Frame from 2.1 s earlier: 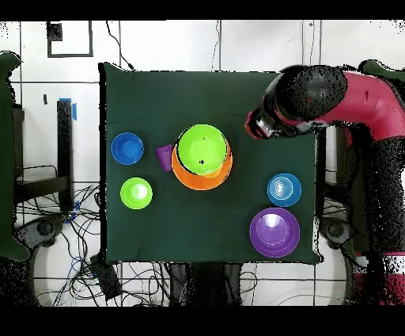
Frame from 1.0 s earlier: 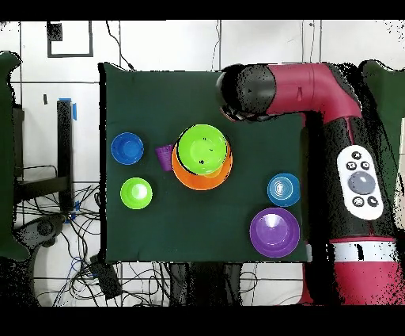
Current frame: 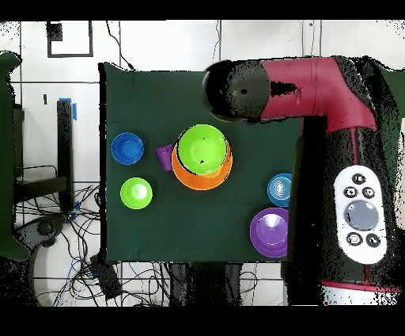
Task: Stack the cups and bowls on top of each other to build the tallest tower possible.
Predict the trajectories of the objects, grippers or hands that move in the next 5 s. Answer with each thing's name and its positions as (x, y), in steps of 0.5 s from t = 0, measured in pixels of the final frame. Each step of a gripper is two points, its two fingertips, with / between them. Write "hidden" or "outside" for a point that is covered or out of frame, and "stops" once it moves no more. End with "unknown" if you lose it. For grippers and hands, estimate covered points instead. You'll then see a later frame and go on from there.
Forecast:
gripper: (255, 96)/(255, 96) (239, 100)/(239, 100) (225, 103)/(225, 103) (221, 108)/(221, 108) (218, 115)/(218, 115) (216, 132)/(216, 132) (219, 147)/(219, 147) (215, 147)/(215, 147) (205, 147)/(205, 147) (200, 146)/(200, 146) (201, 149)/(201, 149)

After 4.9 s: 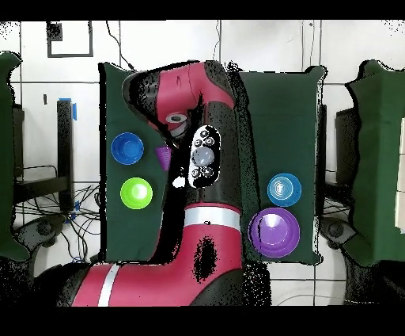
gripper: (200, 148)/(200, 148) (201, 150)/(201, 150) (196, 151)/(196, 151) (191, 153)/(191, 153) (191, 155)/(191, 155) (191, 150)/(191, 150) (189, 153)/(189, 153) (189, 164)/(189, 164) (192, 168)/(192, 168) stops

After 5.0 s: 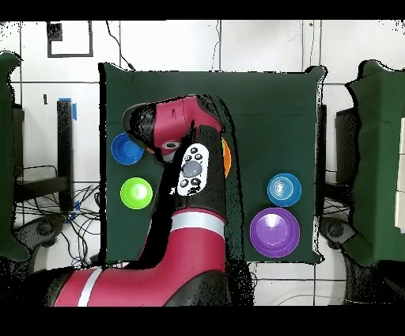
gripper: (192, 168)/(192, 168) (192, 165)/(192, 165) (193, 165)/(193, 165) (193, 164)/(193, 164) (193, 165)/(193, 165) (194, 165)/(194, 165) (194, 165)/(194, 165) (193, 164)/(193, 164) (192, 163)/(192, 163) (191, 162)/(193, 161) (186, 164)/(197, 159)

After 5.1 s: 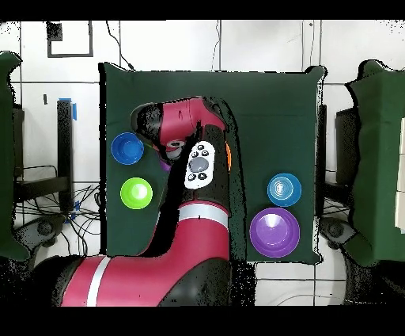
gripper: (186, 164)/(197, 159) (186, 163)/(197, 158) (186, 158)/(198, 154) (187, 156)/(199, 151) (189, 155)/(201, 151) (190, 155)/(202, 150) (190, 154)/(201, 150) (185, 154)/(197, 150) (183, 155)/(195, 151) (182, 153)/(194, 149) (181, 148)/(194, 144)

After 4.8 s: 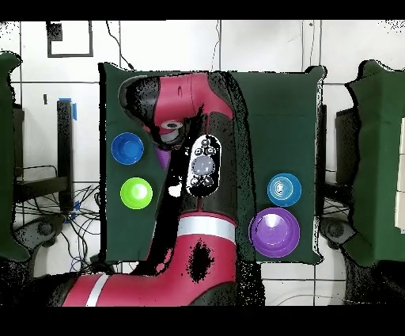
gripper: (181, 150)/(194, 146) (182, 144)/(195, 140) (210, 143)/(226, 140) (256, 149)/(273, 148) (267, 157)/(284, 156) (263, 160)/(280, 158) (266, 161)/(282, 160) (269, 159)/(284, 157) (271, 155)/(287, 152) (268, 157)/(283, 154) (262, 162)/(276, 158)

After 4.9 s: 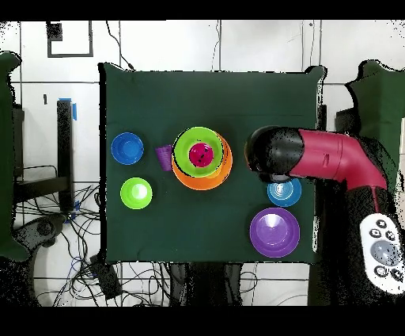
gripper: (263, 160)/(277, 157) (267, 164)/(281, 160) (271, 168)/(284, 162) (269, 169)/(282, 162) (270, 169)/(282, 162) (269, 170)/(281, 165) (257, 173)/(267, 166) (249, 162)/(259, 154) (242, 167)/(247, 155) (244, 194)/(244, 183) (262, 195)/(262, 186)

